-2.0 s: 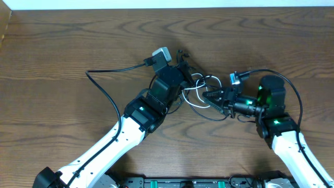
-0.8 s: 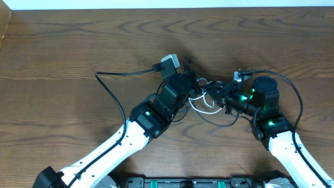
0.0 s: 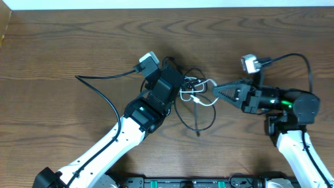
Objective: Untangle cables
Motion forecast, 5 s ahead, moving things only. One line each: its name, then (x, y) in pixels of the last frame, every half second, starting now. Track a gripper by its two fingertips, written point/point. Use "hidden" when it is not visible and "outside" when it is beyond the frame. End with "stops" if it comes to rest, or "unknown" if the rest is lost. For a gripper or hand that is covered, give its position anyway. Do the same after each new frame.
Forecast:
white cable: (197, 91) (198, 90) (199, 89) (199, 91) (200, 91) (205, 94) (202, 95) (199, 97) (195, 102) (190, 108) (195, 104)
black cable: (188, 96) (192, 96) (192, 95) (190, 97) (190, 97) (193, 95) (192, 98) (192, 101) (189, 105) (185, 109) (189, 105)
robot's left gripper: (168, 66)/(168, 66) (185, 64)/(185, 64) (185, 63)/(186, 63) (189, 65)/(190, 65) (189, 65)/(190, 65) (189, 66)/(190, 65) (188, 67)/(189, 67) (191, 70)/(192, 70) (188, 73)/(189, 73) (179, 79)/(180, 79) (183, 77)/(184, 76)
robot's right gripper: (216, 89)/(216, 89) (233, 83)/(233, 77) (219, 93)/(218, 90) (195, 103)/(196, 96) (197, 102)/(201, 97) (213, 100)/(221, 101) (210, 106)/(219, 97) (199, 103)/(207, 94) (198, 100)/(198, 100) (232, 84)/(232, 83) (211, 99)/(210, 91)

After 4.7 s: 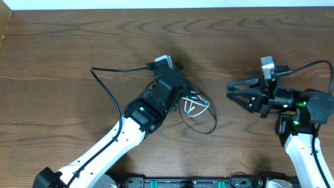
white cable: (195, 104) (194, 104) (194, 105) (197, 108) (200, 112) (203, 115) (201, 107) (195, 98) (192, 96) (191, 96) (192, 93)
black cable: (189, 104) (189, 105) (189, 106) (191, 110) (193, 115) (195, 120) (192, 115) (187, 109) (183, 106) stops
robot's left gripper: (181, 75)/(182, 75) (184, 77)/(185, 77) (184, 77)/(185, 77) (184, 77)/(185, 77) (181, 83)/(182, 83) (190, 94)/(191, 93) (188, 93)/(190, 91) (174, 81)/(175, 80) stops
robot's right gripper: (227, 94)/(226, 87) (208, 97)/(208, 90) (197, 106)/(198, 100) (195, 110)/(195, 110) (215, 94)/(215, 94) (273, 65)/(273, 65) (260, 69)/(259, 70) (214, 87)/(214, 91) (202, 93)/(205, 97) (195, 93)/(196, 95) (196, 93)/(196, 93)

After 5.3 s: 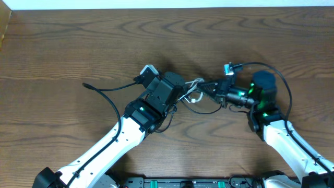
white cable: (193, 90) (192, 95) (191, 97) (191, 98) (191, 98) (190, 97) (190, 96) (190, 98) (190, 96) (202, 87) (187, 112)
black cable: (184, 104) (184, 106) (184, 107) (184, 107) (184, 107) (184, 107) (184, 107) (184, 107) (186, 105) (191, 102) (184, 114)
robot's left gripper: (172, 81)/(173, 80) (172, 81)/(173, 81) (172, 81)/(173, 81) (172, 81)/(173, 81) (172, 81)/(173, 81) (172, 81)/(173, 81) (172, 82)/(172, 81) (171, 82)/(172, 82) (171, 82)/(172, 82) (166, 90)/(167, 90) (162, 96)/(163, 96)
robot's right gripper: (198, 85)/(198, 85) (209, 83)/(209, 83) (208, 85)/(208, 85) (195, 90)/(195, 96) (190, 95)/(192, 102) (192, 95)/(192, 98) (190, 97)/(190, 97) (190, 93)/(191, 97) (187, 93)/(187, 93) (226, 59)/(226, 59) (292, 46)/(292, 46)

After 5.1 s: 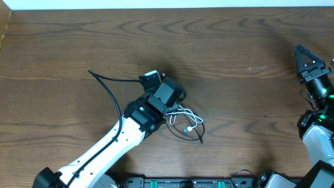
white cable: (184, 117) (192, 102) (196, 97) (197, 99) (200, 94) (205, 84) (207, 86) (213, 87) (219, 88) (217, 92) (214, 98)
black cable: (183, 117) (184, 102) (185, 98) (187, 100) (191, 102) (194, 102) (196, 104) (200, 102) (205, 101) (207, 104) (209, 107)
robot's left gripper: (163, 96)/(163, 95) (175, 74)/(176, 73) (176, 73)/(176, 72) (175, 73)/(176, 73) (173, 81)/(174, 80) (176, 77)/(176, 76) (180, 79)/(180, 78) (193, 81)/(193, 80) (199, 90)/(199, 89) (166, 99)/(172, 91) (164, 95)/(182, 84)
robot's right gripper: (297, 47)/(297, 47) (240, 67)/(238, 71) (203, 87)/(205, 92) (204, 88)/(208, 89) (219, 82)/(223, 85) (221, 94)/(225, 97) (209, 100)/(215, 104) (198, 93)/(206, 96) (240, 90)/(240, 90) (268, 90)/(268, 90) (240, 92)/(242, 93)

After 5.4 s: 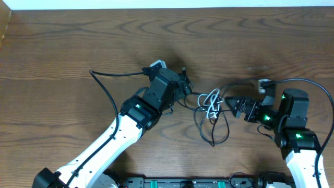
white cable: (211, 102) (217, 103) (219, 105) (219, 109) (219, 111) (220, 112) (221, 113) (216, 113) (205, 96) stops
black cable: (210, 110) (216, 111) (218, 115) (219, 119) (219, 122) (219, 122) (220, 122) (217, 119) (204, 106) (201, 105) (201, 106)
robot's left gripper: (169, 88)/(188, 79) (179, 97)/(199, 104) (193, 94)/(213, 106) (199, 108)/(215, 118) (207, 117)/(223, 129) (195, 103)/(213, 108) (202, 114)/(220, 119) (208, 126)/(209, 126) (199, 94)/(200, 94) (202, 97)/(203, 98) (203, 97)/(203, 98)
robot's right gripper: (226, 98)/(243, 102) (233, 98)/(252, 106) (231, 102)/(249, 108) (230, 103)/(249, 109) (230, 104)/(249, 111) (230, 107)/(249, 114) (230, 107)/(249, 114) (230, 107)/(249, 114) (221, 106)/(233, 109) (209, 96)/(215, 100) (213, 96)/(219, 100)

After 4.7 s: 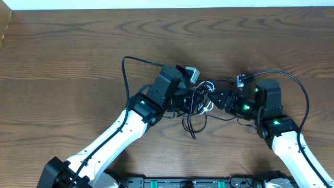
white cable: (205, 96) (206, 96) (210, 94) (207, 96) (207, 96) (210, 96) (215, 94) (228, 94) (228, 97) (223, 99) (222, 100)
robot's right gripper: (209, 95)/(217, 100) (214, 99)/(215, 99) (238, 85)/(238, 85) (232, 92)/(235, 94) (208, 91)/(211, 89) (212, 96)/(216, 94) (230, 92)/(236, 93) (247, 96)/(258, 100) (303, 90)/(312, 101) (222, 99)/(237, 94) (208, 103)/(212, 101)

